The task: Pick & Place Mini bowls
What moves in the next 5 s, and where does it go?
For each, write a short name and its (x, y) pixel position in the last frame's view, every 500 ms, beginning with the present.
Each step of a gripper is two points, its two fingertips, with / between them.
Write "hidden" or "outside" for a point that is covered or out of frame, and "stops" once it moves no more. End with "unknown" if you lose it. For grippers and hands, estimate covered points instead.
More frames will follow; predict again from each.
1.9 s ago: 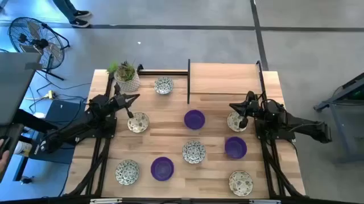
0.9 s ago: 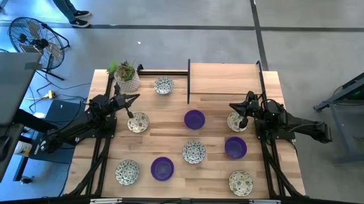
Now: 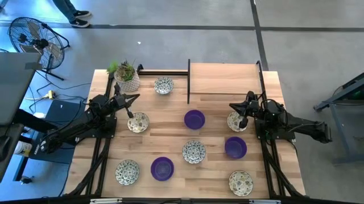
purple bowl: (195, 120) (195, 120) (195, 120) (195, 120) (195, 120) (195, 120) (195, 120) (196, 119) (197, 118) (202, 112) (213, 99)
robot's right gripper: (229, 105)/(229, 105) (231, 102)/(231, 102) (230, 103)/(230, 103) (220, 109)/(220, 109) (207, 116)/(207, 114) (198, 122)/(199, 118) (198, 129)/(198, 123) (200, 129)/(199, 124) (198, 128)/(198, 127) (197, 129)/(197, 129) (206, 119)/(206, 118)

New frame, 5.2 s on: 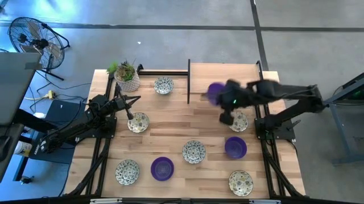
purple bowl: (217, 93) hidden hidden hidden (249, 73) stops
robot's left gripper: (141, 97)/(141, 97) (141, 97)/(141, 97) (141, 97)/(141, 97) (141, 97)/(141, 97) (141, 97)/(141, 97) (142, 101)/(142, 101) (143, 104)/(143, 104) (151, 113)/(151, 113) (160, 127)/(160, 127) (161, 142)/(160, 144) (149, 133)/(148, 137)
robot's right gripper: (217, 102)/(217, 102) (237, 82)/(237, 82) (242, 81)/(242, 81) (241, 79)/(241, 79) (241, 79)/(242, 78) (235, 82)/(236, 82) (220, 96)/(220, 96) (220, 105)/(220, 105) stops

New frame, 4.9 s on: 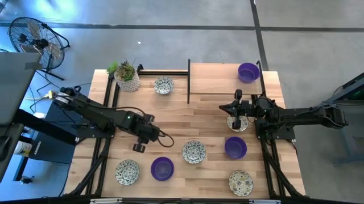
cream floral bowl: hidden hidden hidden hidden hidden hidden (168, 117) (181, 119) (184, 117) stops
robot's left gripper: (151, 134)/(150, 138) (144, 129)/(143, 136) (141, 128)/(140, 135) (140, 128)/(139, 134) (140, 130)/(140, 131) (147, 129)/(147, 129) (165, 124)/(165, 125) (177, 127)/(177, 127) (180, 124)/(179, 125) stops

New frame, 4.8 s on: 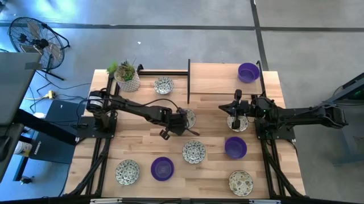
cream floral bowl: (185, 118) (185, 118) (185, 118) (185, 118) (185, 118) (185, 118) (185, 118) (185, 118) (185, 118) (186, 116) (192, 109)
robot's left gripper: (180, 125)/(179, 127) (181, 123)/(179, 126) (181, 122)/(181, 122) (179, 116)/(178, 116) (170, 111)/(170, 111) (169, 114)/(169, 114) stops
robot's right gripper: (219, 107)/(219, 107) (219, 106)/(219, 106) (219, 106)/(219, 106) (215, 107)/(215, 107) (205, 111)/(205, 111) (198, 123)/(198, 118) (194, 126)/(192, 122) (194, 126)/(192, 122) (192, 126)/(190, 122) stops

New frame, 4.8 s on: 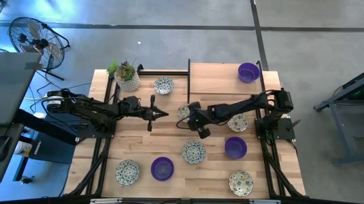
cream floral bowl: (188, 113) (199, 102) (210, 91) (222, 79) (224, 73) hidden hidden hidden hidden (226, 71) (226, 71)
robot's right gripper: (191, 123)/(190, 122) (195, 126)/(195, 126) (206, 121)/(206, 120) (222, 89)/(222, 89) (223, 82)/(223, 82) (224, 77)/(224, 76) (224, 76)/(224, 76) (225, 79)/(225, 78) (224, 79)/(224, 79) (224, 78)/(226, 73) (220, 87)/(220, 87)

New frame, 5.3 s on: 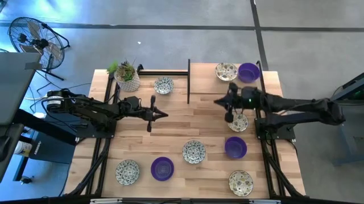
blue-green patterned bowl: (194, 152) (194, 152) (194, 152) (194, 152) (194, 152) (194, 150) (194, 136) (194, 113) (201, 77) (201, 73) (202, 73)
robot's right gripper: (213, 103)/(213, 103) (212, 123)/(212, 122) (210, 144)/(209, 139) (208, 155)/(205, 150) (207, 158)/(203, 154) (202, 156)/(201, 155) (199, 150)/(199, 150) (199, 122)/(199, 122) (203, 89)/(203, 88) (203, 82)/(203, 82) (205, 81)/(205, 80)

